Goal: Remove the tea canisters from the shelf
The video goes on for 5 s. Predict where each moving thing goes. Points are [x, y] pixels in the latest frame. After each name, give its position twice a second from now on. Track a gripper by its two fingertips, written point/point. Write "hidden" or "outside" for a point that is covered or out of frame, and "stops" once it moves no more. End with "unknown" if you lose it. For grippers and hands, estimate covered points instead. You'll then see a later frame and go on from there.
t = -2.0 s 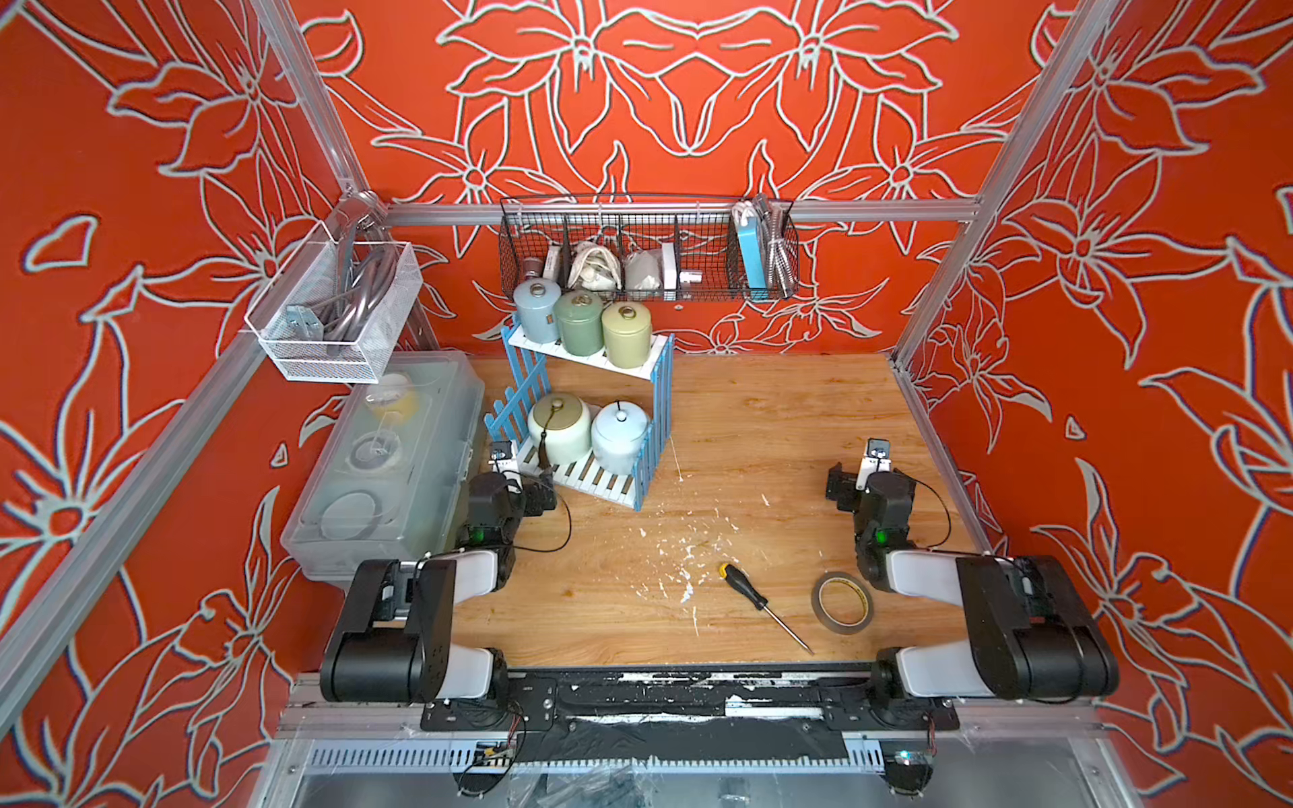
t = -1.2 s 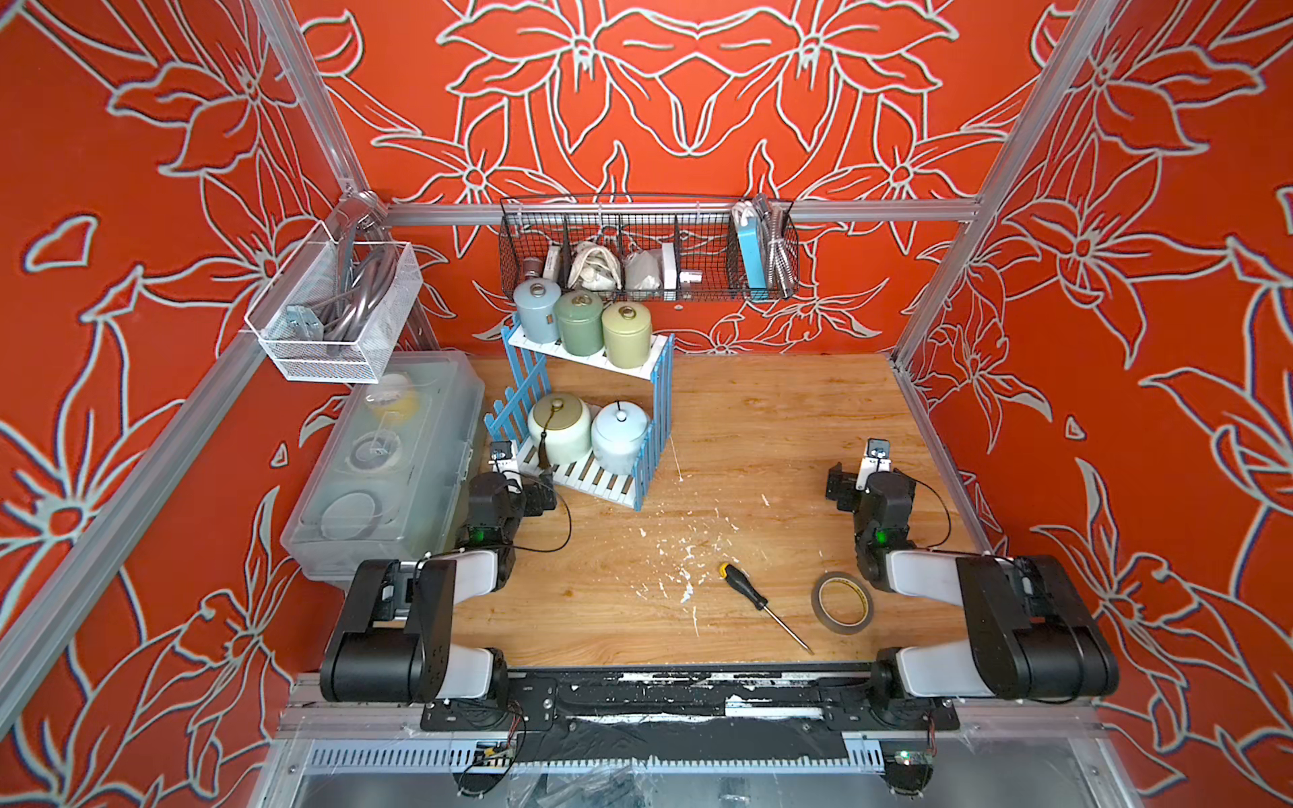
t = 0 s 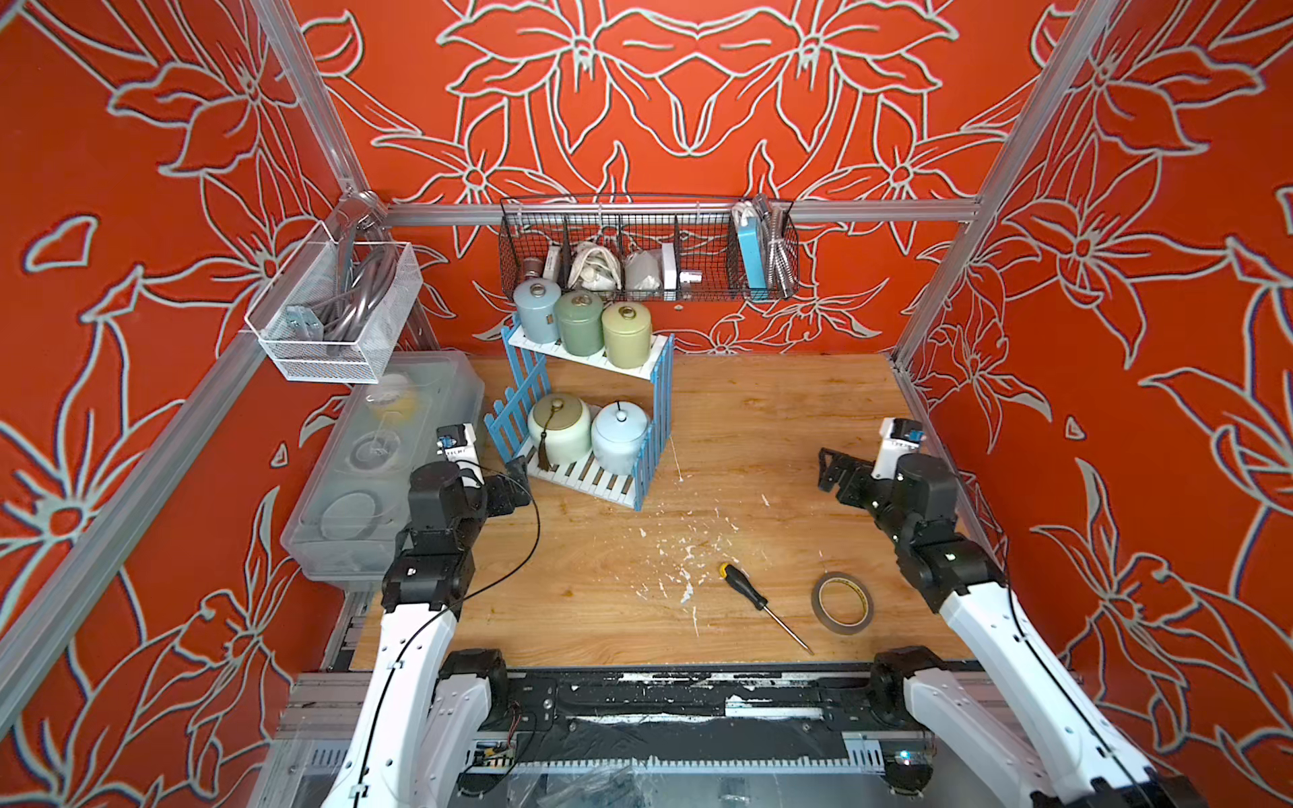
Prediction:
blue and white shelf: [584, 412] [584, 412] [584, 412] [584, 412] [585, 412] [591, 411] [603, 408] [622, 404] [641, 405] [662, 409] [673, 410]
yellow tea canister: [626, 333] [626, 333] [626, 333] [626, 333] [627, 333] [634, 332] [648, 327] [667, 320] [688, 318] [709, 322] [722, 323]
green tea canister: [580, 323] [580, 323] [580, 323] [580, 323] [581, 323] [587, 322] [599, 321] [617, 319] [637, 321] [659, 325] [671, 325]
small blue tea canister: [537, 311] [537, 311] [537, 311] [537, 311] [538, 311] [543, 312] [554, 314] [569, 318] [589, 323] [610, 325] [623, 325]
cream canister with tassel: [560, 428] [560, 428] [560, 428] [560, 428] [561, 428] [566, 429] [578, 431] [596, 433] [615, 436] [634, 438] [643, 438]
wide pale blue canister: [620, 436] [620, 436] [620, 436] [620, 436] [621, 436] [629, 435] [644, 431] [662, 425] [680, 424] [698, 427] [708, 428]
robot's right gripper: [821, 452]/[870, 463] [724, 455]/[772, 449] [651, 453]/[700, 441] [623, 455]/[672, 445] [628, 461]/[678, 454] [643, 458]/[684, 452] [667, 451]/[691, 449] [702, 437]/[713, 438] [722, 436]/[729, 437] [748, 440]/[755, 441] [757, 442]/[764, 444]

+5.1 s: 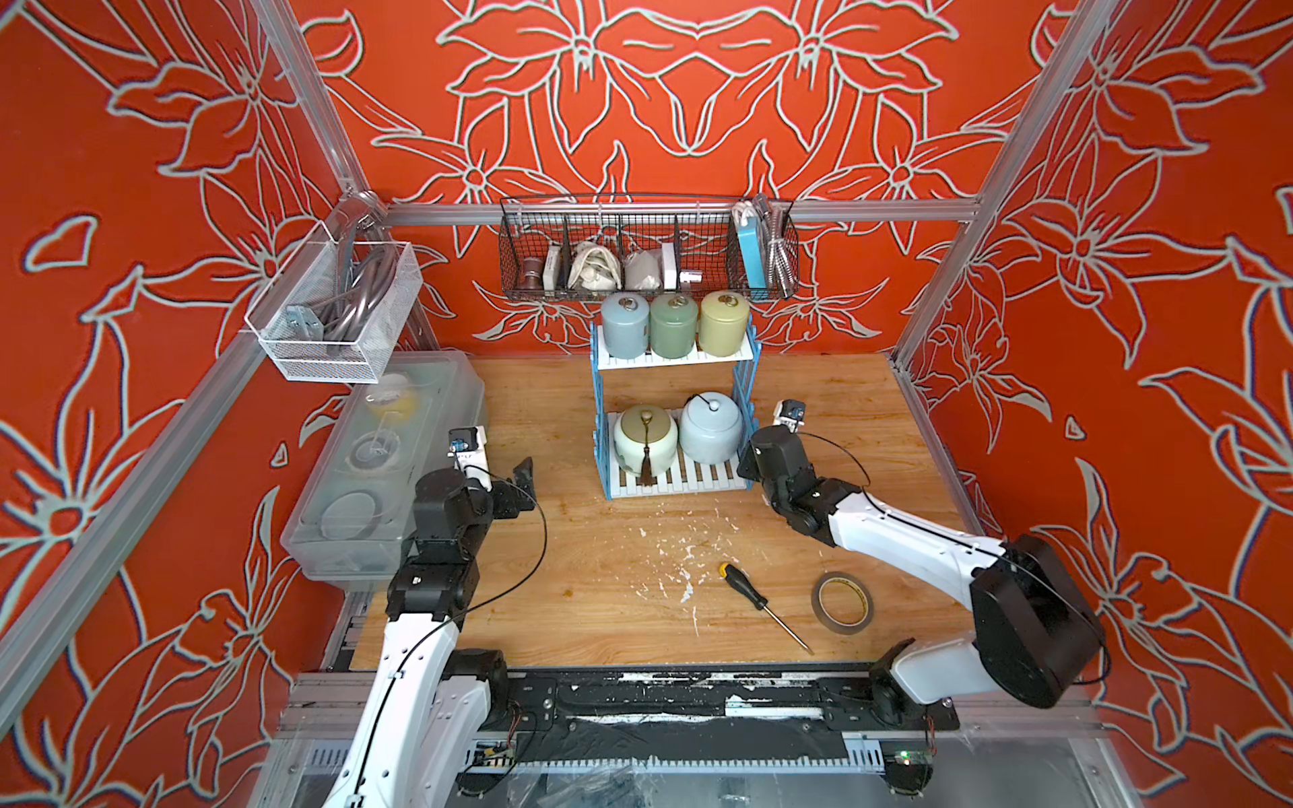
robot's left gripper: [473, 464]/[530, 461] [511, 468]/[563, 476] [569, 460]/[606, 471] [594, 458]/[608, 464] [606, 446]/[608, 446] [609, 446]/[619, 450] [582, 431]/[620, 446] [538, 450]/[590, 466] [502, 479]/[555, 481] stops
robot's right gripper: [757, 442]/[764, 444] [755, 442]/[763, 444] [756, 442]/[763, 443] [756, 441]/[764, 443] [766, 441]/[774, 442] [770, 436]/[777, 437] [779, 418]/[805, 420] [775, 396]/[833, 389] [765, 366]/[823, 348] [741, 329]/[794, 313] [732, 312]/[783, 300]

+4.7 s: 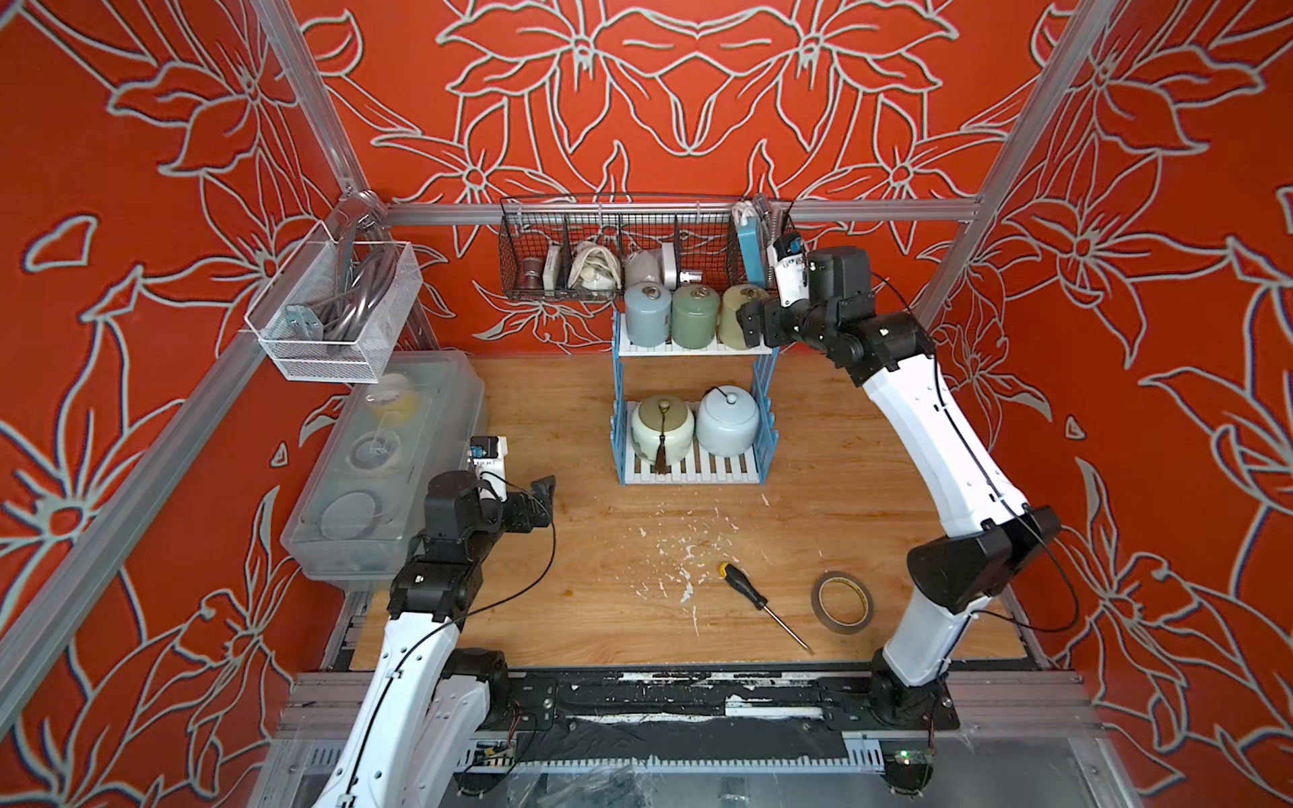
yellow tea canister: [743, 317] [743, 317] [742, 317] [740, 316] [739, 316] [746, 326] [770, 324] [809, 377] [833, 445] [848, 502] [851, 521]
robot's right gripper: [740, 314]/[793, 300] [726, 312]/[775, 301] [723, 312]/[767, 303] [720, 312]/[761, 303] [720, 313]/[761, 303] [728, 323]/[770, 314] [749, 319]/[793, 308] [792, 373]/[841, 362] [820, 458]/[871, 455] [830, 492]/[879, 498] [835, 508]/[883, 521]

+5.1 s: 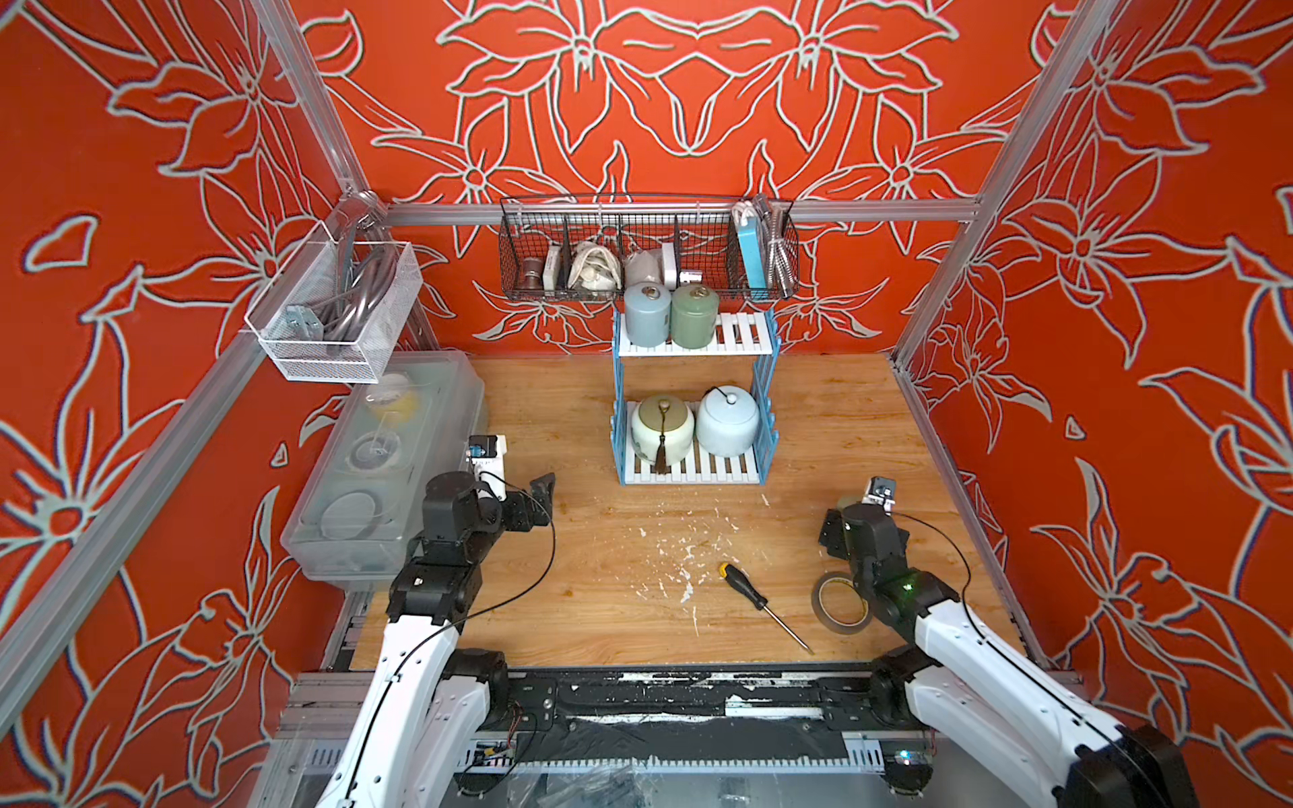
robot's left gripper: [499, 475]/[552, 477] [499, 475]/[552, 476] [498, 474]/[552, 476] [498, 474]/[551, 476] [498, 474]/[551, 475] [500, 474]/[553, 476] [505, 454]/[558, 461] [521, 440]/[571, 457] [547, 447]/[591, 480] stops
robot's right gripper: [835, 511]/[882, 524] [837, 511]/[883, 528] [839, 513]/[883, 532] [837, 509]/[888, 532] [840, 506]/[892, 530] [842, 479]/[896, 499] [814, 426]/[872, 428] [782, 386]/[836, 374] [743, 360]/[790, 338] [694, 330]/[735, 306] [676, 315]/[715, 295]

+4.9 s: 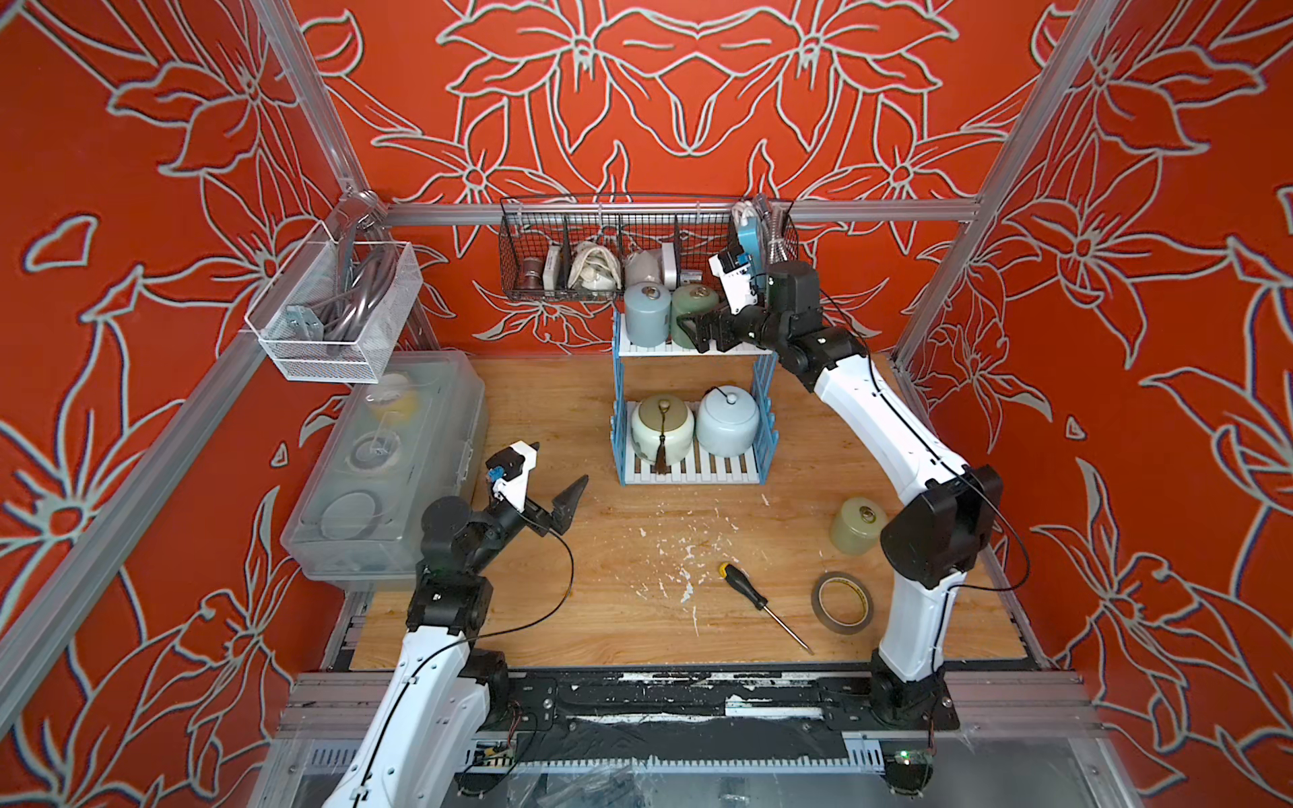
green tea canister: [693, 317] [693, 317] [691, 317] [700, 324] [727, 343] [764, 386] [792, 447] [800, 499] [802, 511] [802, 519] [804, 523]
robot's right gripper: [678, 318]/[717, 298] [671, 316]/[707, 298] [672, 315]/[706, 297] [681, 320]/[716, 303] [704, 338]/[742, 321] [741, 388]/[782, 370] [770, 444]/[813, 428] [780, 494]/[824, 486] [783, 508]/[826, 504] stops

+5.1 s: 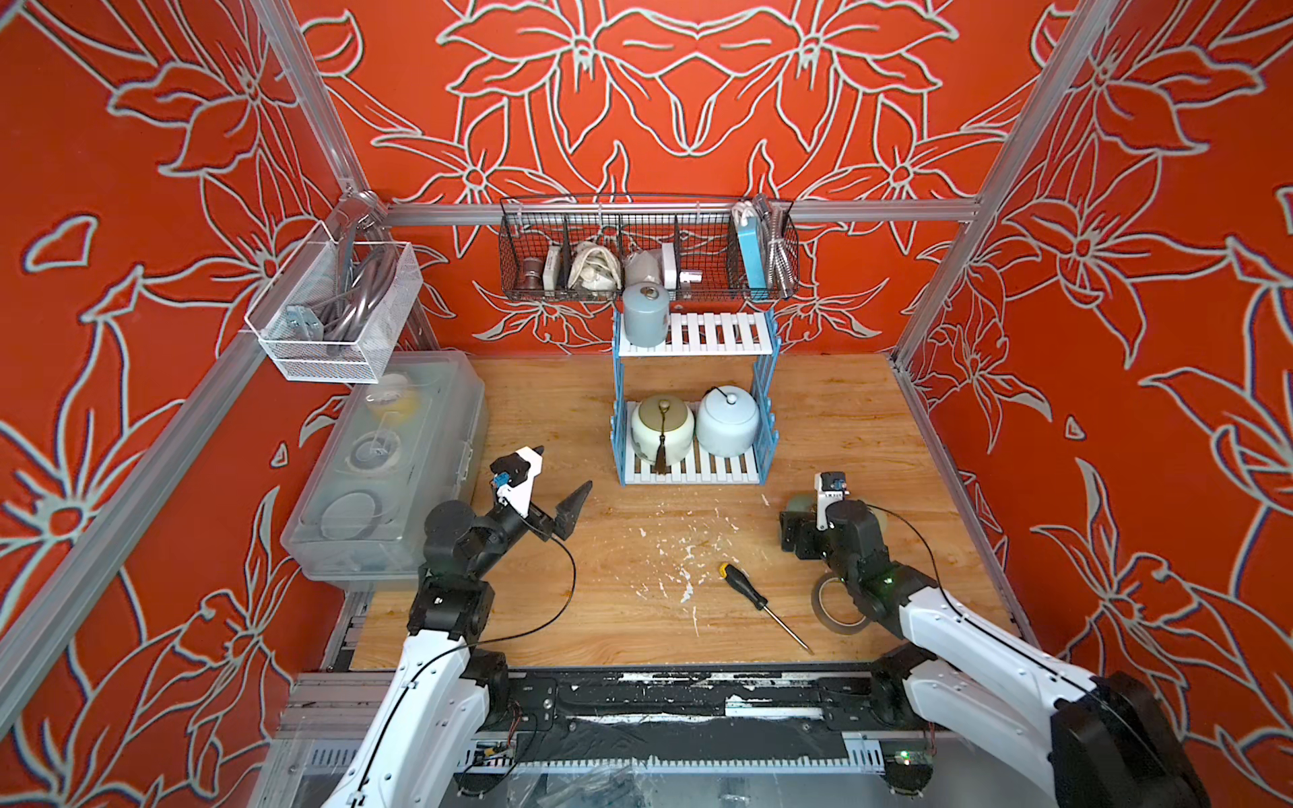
robot's left gripper: [544, 449]/[590, 483] [545, 450]/[591, 484] [547, 450]/[592, 481] [554, 436]/[598, 468] [563, 399]/[607, 431] [577, 346]/[620, 373] [597, 323]/[637, 344] [616, 312]/[653, 332] [631, 308]/[664, 330] [649, 302]/[680, 324] [656, 297]/[682, 315]
robot's right gripper: [782, 514]/[828, 514] [780, 509]/[829, 510] [789, 479]/[841, 480] [816, 457]/[876, 453] [834, 482]/[898, 472] [838, 490]/[902, 481] [843, 487]/[908, 480] [844, 488]/[909, 481] [852, 486]/[919, 482] stops

